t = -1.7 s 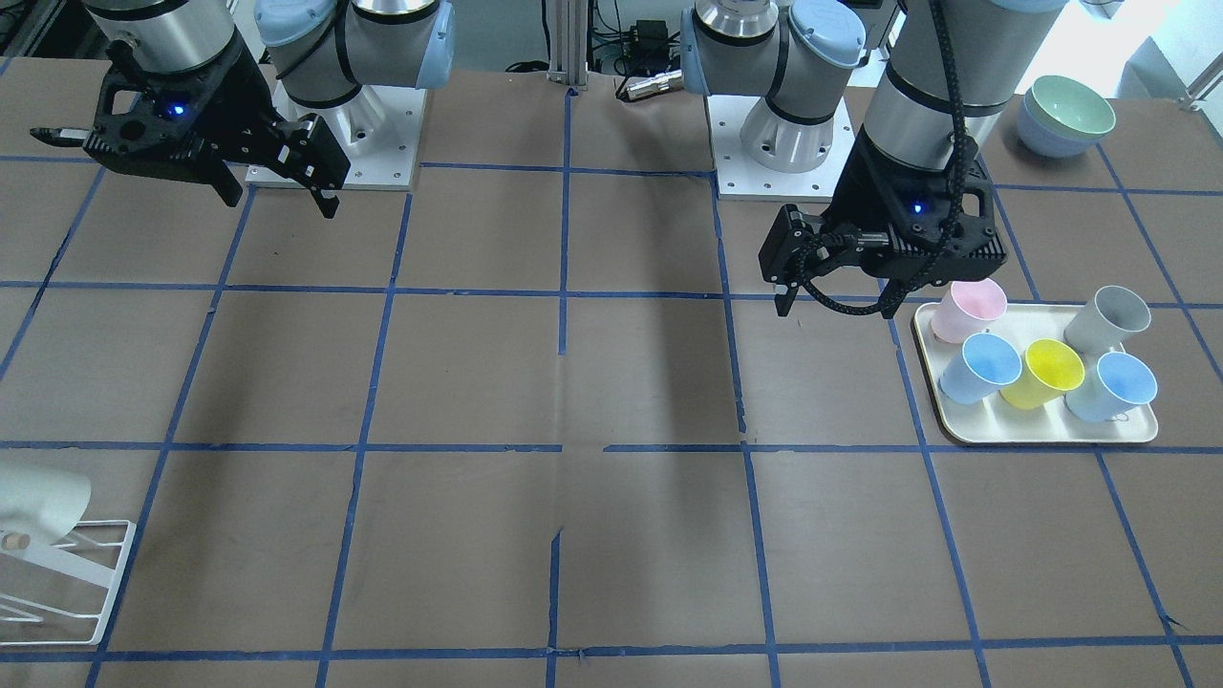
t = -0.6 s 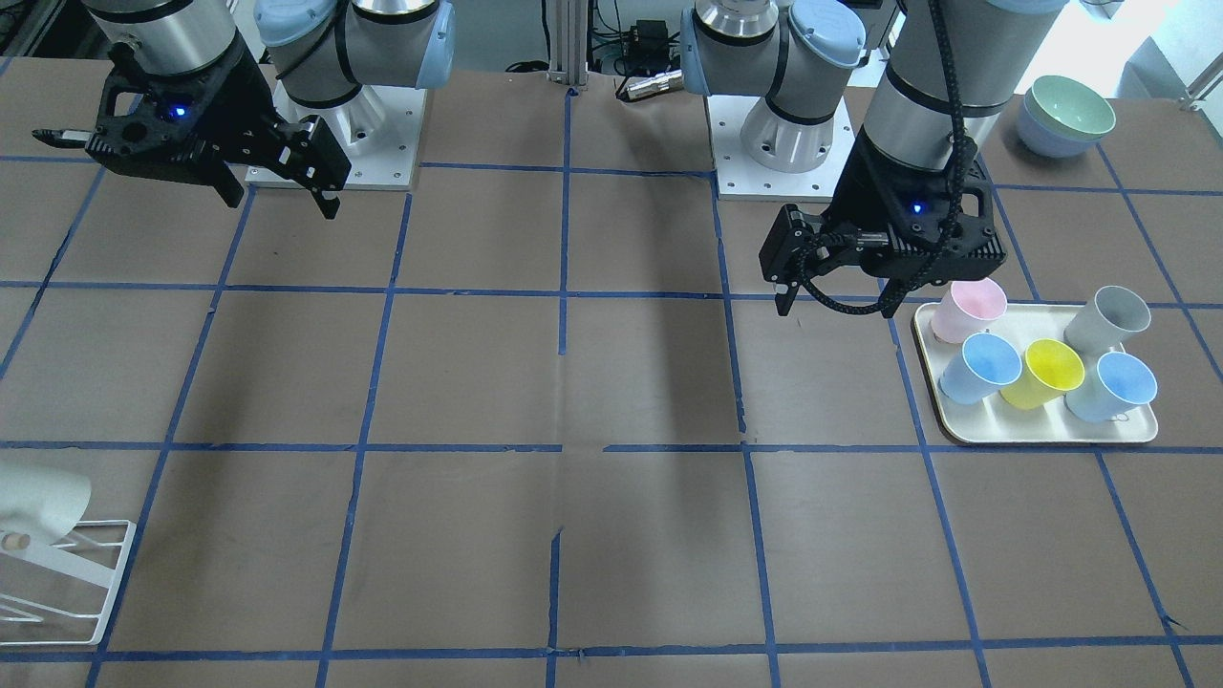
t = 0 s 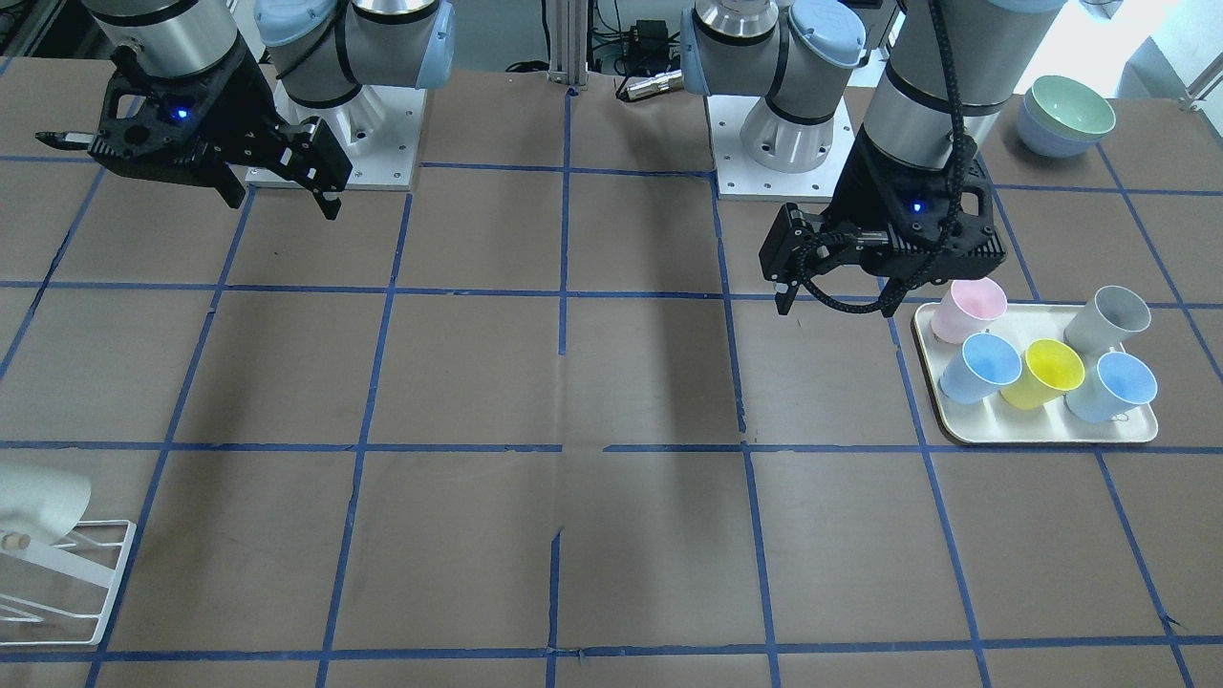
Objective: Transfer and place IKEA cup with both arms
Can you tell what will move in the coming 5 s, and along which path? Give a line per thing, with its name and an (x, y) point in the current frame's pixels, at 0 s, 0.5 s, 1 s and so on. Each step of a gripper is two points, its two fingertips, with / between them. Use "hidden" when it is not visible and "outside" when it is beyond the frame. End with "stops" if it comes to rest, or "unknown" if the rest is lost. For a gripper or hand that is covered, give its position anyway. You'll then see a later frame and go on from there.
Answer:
robot's left gripper: (879, 311)/(785, 308) (880, 310)/(786, 307) (882, 310)/(787, 307) (881, 310)/(786, 307) (881, 310)/(786, 307) (881, 310)/(786, 307) (880, 310)/(786, 307) (878, 310)/(784, 307) (881, 302)/(786, 299) (892, 280)/(795, 277) (891, 277)/(795, 274)
robot's right gripper: (331, 214)/(244, 203) (332, 214)/(245, 203) (332, 216)/(244, 205) (331, 216)/(244, 205) (327, 224)/(240, 211) (305, 229)/(218, 214) (190, 238)/(101, 226) (102, 297)/(10, 291) (68, 383)/outside (57, 415)/outside (44, 445)/outside

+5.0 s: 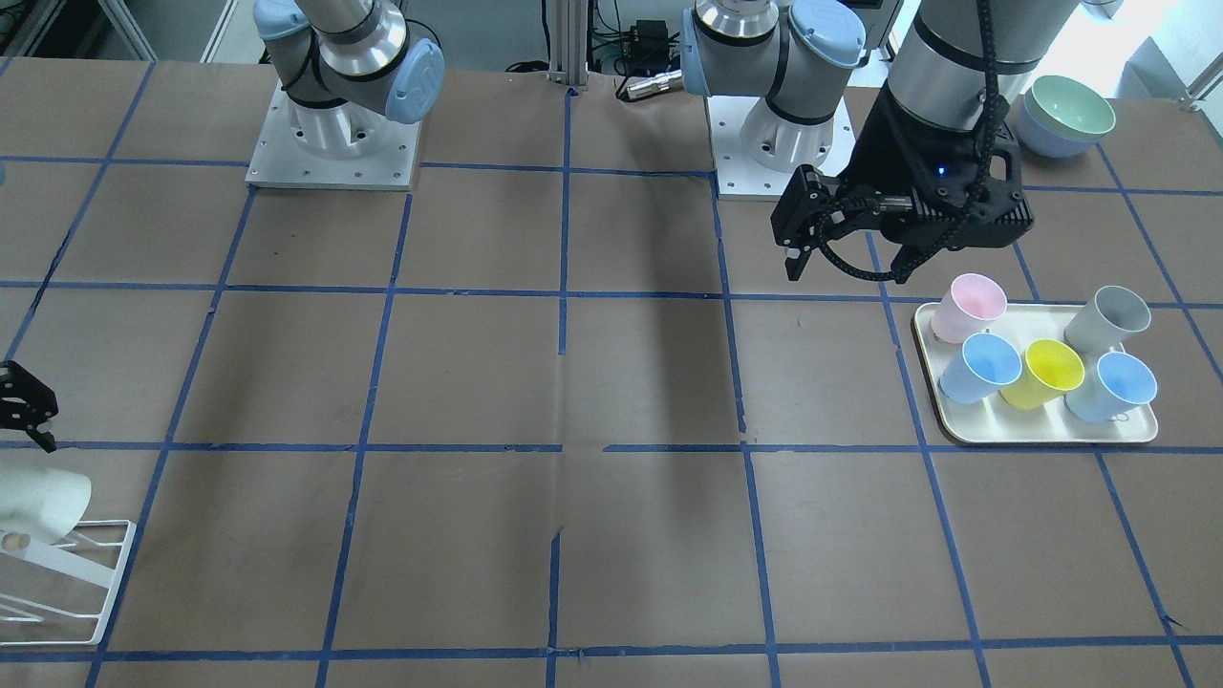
white cup: (36, 501) (36, 501) (36, 501) (38, 501) (39, 501) (39, 501) (36, 501) (27, 497) (17, 493) (9, 440) (14, 389)
robot's right gripper: (45, 444)/outside (44, 457)/outside (49, 463)/outside (53, 468)/outside (57, 468)/outside (58, 470)/outside (53, 473)/outside (45, 471)/outside (26, 460)/outside (0, 417)/outside outside

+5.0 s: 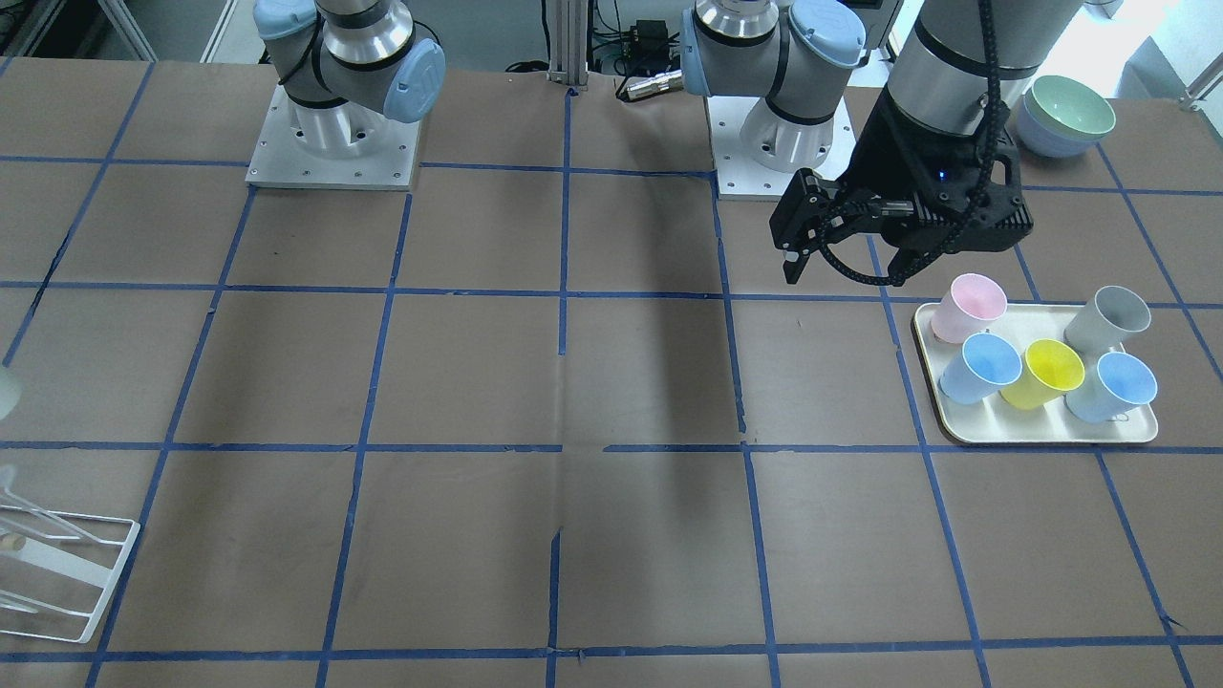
white cup: (2, 390) (167, 376) (331, 357) (452, 286) (520, 249) (557, 236) (577, 224) (591, 213) (602, 204) stops
robot's left gripper: (889, 280)/(793, 277) (909, 279)/(819, 277) (900, 286)/(832, 277) (836, 288)/(795, 263) (761, 288)/(741, 247) (731, 277)/(724, 219) (688, 235)/(692, 156) (649, 212)/(649, 126) (637, 203)/(636, 137) (629, 187)/(628, 165) (630, 182)/(630, 176)
robot's right gripper: outside (125, 352)/(48, 395) (349, 319)/(294, 375) (446, 234)/(425, 301) (532, 209)/(523, 262) (557, 205)/(547, 253) (569, 194)/(560, 241) (590, 181)/(579, 227) (598, 176)/(586, 222) stops

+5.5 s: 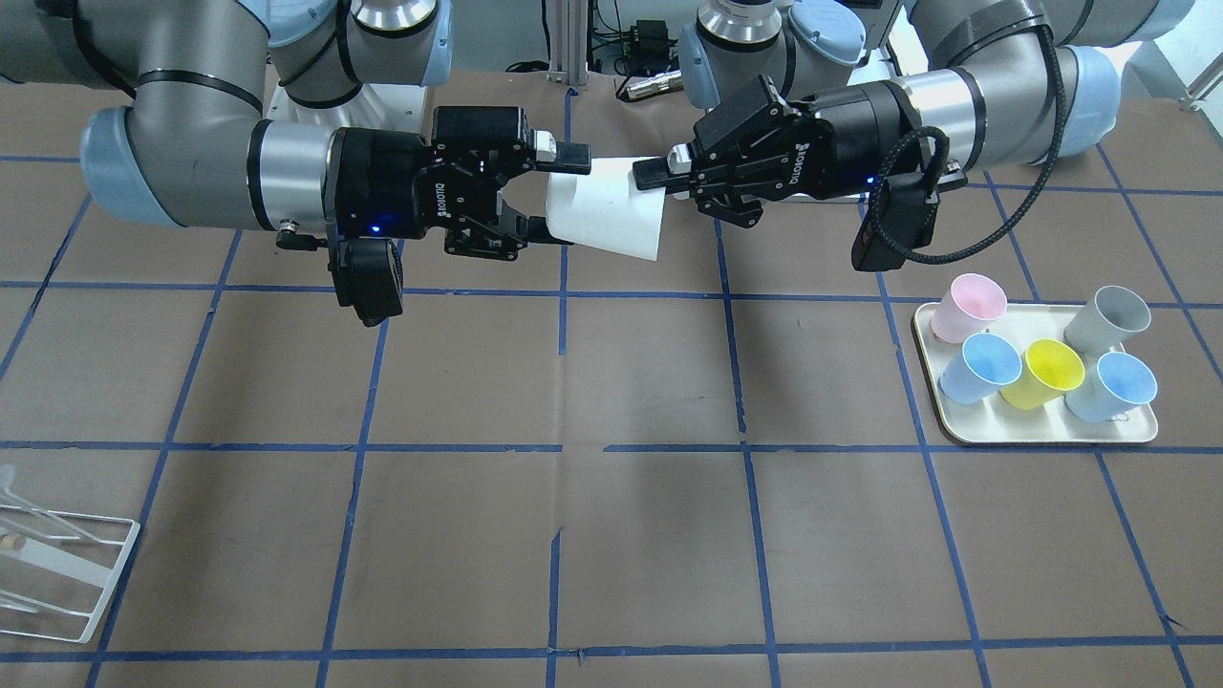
white cup: (608, 208) (658, 258) (715, 303) (865, 296) (1014, 288) (1083, 279) (1094, 270) (1081, 280) (1066, 292) (1053, 303) (1051, 308)
robot's left gripper: (631, 180)/(631, 178) (640, 201)/(640, 198) (712, 287)/(710, 286) (856, 310)/(853, 310) (1004, 289)/(1001, 289) (1089, 264)/(1087, 263) (1080, 263)/(1078, 263) (1049, 269)/(1046, 269) (1042, 285)/(1040, 285) (1037, 295)/(1033, 295) (1053, 296)/(1025, 293)
robot's right gripper: (590, 167)/(575, 230) (543, 193)/(534, 253) (481, 232)/(461, 279) (426, 257)/(372, 276) (320, 252)/(242, 243) (302, 233)/(216, 210) (333, 242)/(245, 223) (332, 253)/(244, 234) stops

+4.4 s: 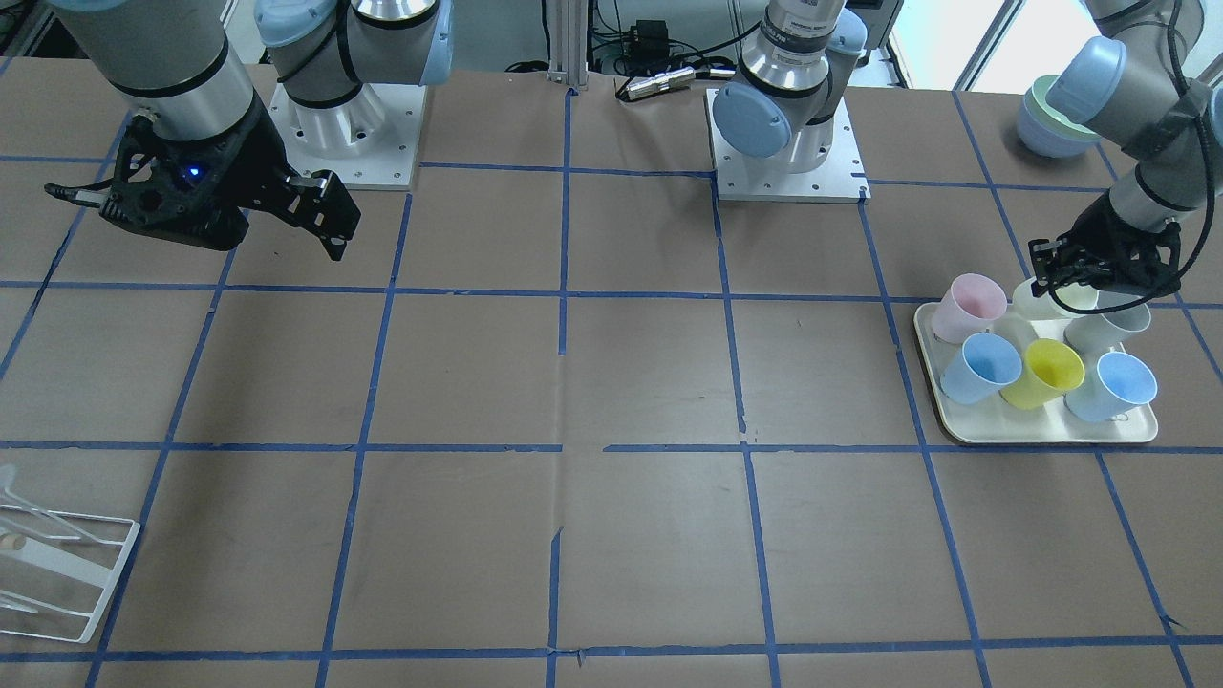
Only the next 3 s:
robot's left gripper: (1037, 294)/(1035, 294) (1048, 297)/(1028, 294) (1082, 286)/(1019, 282) (1068, 256)/(1000, 257) (1017, 228)/(940, 242) (917, 235)/(832, 246) (860, 235)/(772, 238)

